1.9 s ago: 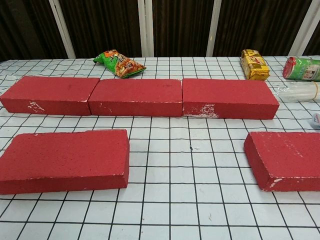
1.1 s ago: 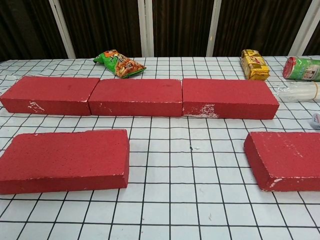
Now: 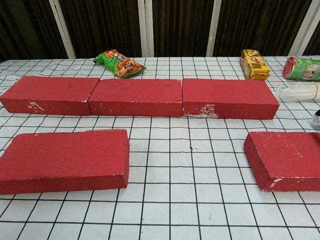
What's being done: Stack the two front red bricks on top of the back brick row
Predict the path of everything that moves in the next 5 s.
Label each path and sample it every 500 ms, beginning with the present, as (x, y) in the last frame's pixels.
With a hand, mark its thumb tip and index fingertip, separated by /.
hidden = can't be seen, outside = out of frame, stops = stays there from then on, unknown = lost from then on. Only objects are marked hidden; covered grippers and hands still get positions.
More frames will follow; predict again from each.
red brick: (311, 160) (311, 160) (311, 160) (311, 164) (309, 161) (295, 120) (258, 81) (215, 74) (191, 75) (185, 79) (188, 80)
right robot hand: (319, 167)/(315, 115) (319, 178)/(304, 124) (319, 182)/(297, 126) (319, 186)/(298, 134) (319, 183)/(296, 132) (309, 137)/(283, 93) (262, 92)/(246, 56) (214, 80)/(207, 51) (188, 80)/(185, 54) (182, 84)/(180, 58) (185, 85)/(182, 60)

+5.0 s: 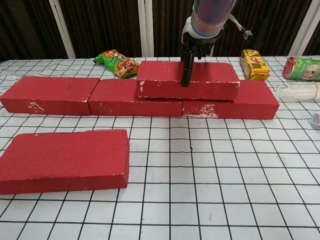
right robot hand: (185, 86)/(182, 61) (184, 85)/(182, 61) (185, 86)/(183, 61) (186, 88)/(183, 63) (185, 88)/(182, 62) (186, 78)/(182, 50) (216, 61)/(206, 29) outside outside outside outside

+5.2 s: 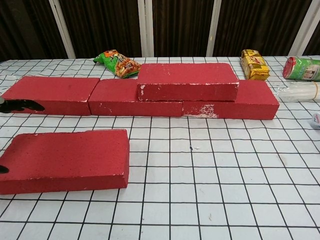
red brick: (63, 161) (63, 161) (63, 161) (63, 160) (60, 154) (52, 121) (51, 88) (51, 69) (57, 66) (70, 73) (79, 75)
left robot hand: (7, 170)/(43, 109) (33, 175)/(66, 115) (38, 184)/(71, 124) (41, 182)/(73, 125) (40, 175)/(67, 126) (31, 140)/(59, 94) (28, 101)/(57, 61) (31, 79)/(58, 45) (40, 74)/(64, 43) (54, 80)/(74, 48) (64, 83)/(83, 51)

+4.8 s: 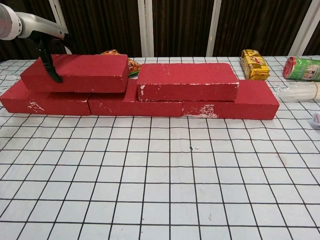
red brick: (76, 74) (85, 76) (88, 78) (90, 79) (90, 80) stops
left robot hand: (61, 82)/(78, 49) (69, 84)/(89, 53) (73, 86)/(94, 57) (75, 88)/(96, 59) (75, 88)/(97, 60) (74, 88)/(98, 60) (77, 88)/(99, 59) (47, 71)/(73, 37) (19, 88)/(48, 55) (7, 103)/(38, 70) (15, 107)/(46, 74)

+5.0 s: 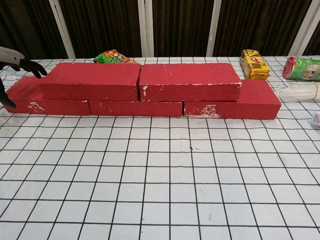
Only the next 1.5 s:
left robot hand: (15, 107)/(46, 74) (24, 110)/(53, 75) (9, 104)/(38, 79) outside

